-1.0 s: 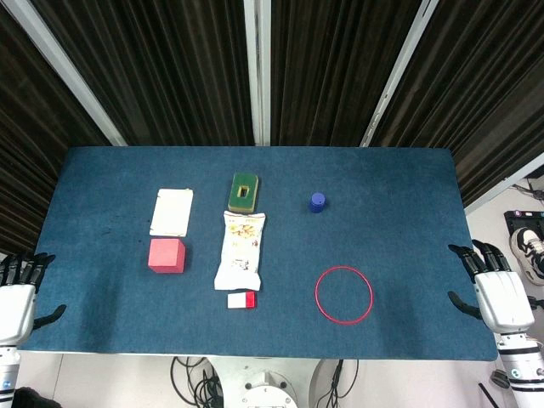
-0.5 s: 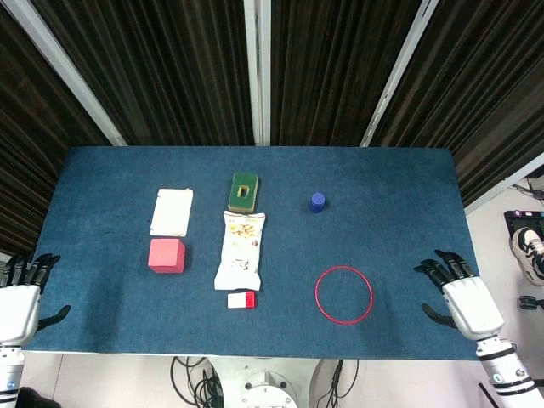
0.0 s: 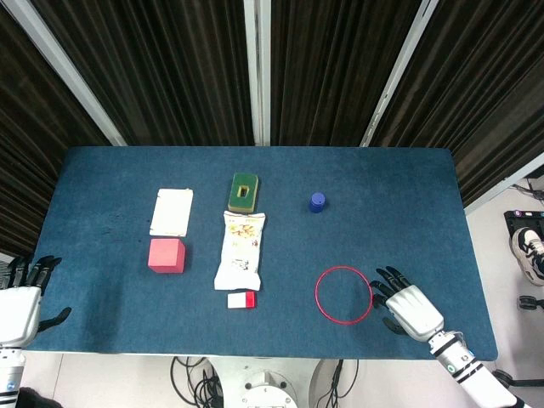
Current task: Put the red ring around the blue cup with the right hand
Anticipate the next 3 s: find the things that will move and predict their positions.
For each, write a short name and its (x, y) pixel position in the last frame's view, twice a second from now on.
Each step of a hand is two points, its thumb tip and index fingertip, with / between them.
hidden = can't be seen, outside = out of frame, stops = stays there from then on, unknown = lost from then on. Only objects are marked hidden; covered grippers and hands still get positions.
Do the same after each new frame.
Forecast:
red ring: (343, 295) (343, 295) (343, 295) (342, 294) (351, 283) (349, 244) (331, 211)
right hand: (383, 319)/(371, 284) (360, 301)/(352, 283) (360, 300)/(352, 282) (359, 298)/(351, 281) (364, 290)/(358, 277) (362, 251)/(357, 241) (344, 216)/(340, 208)

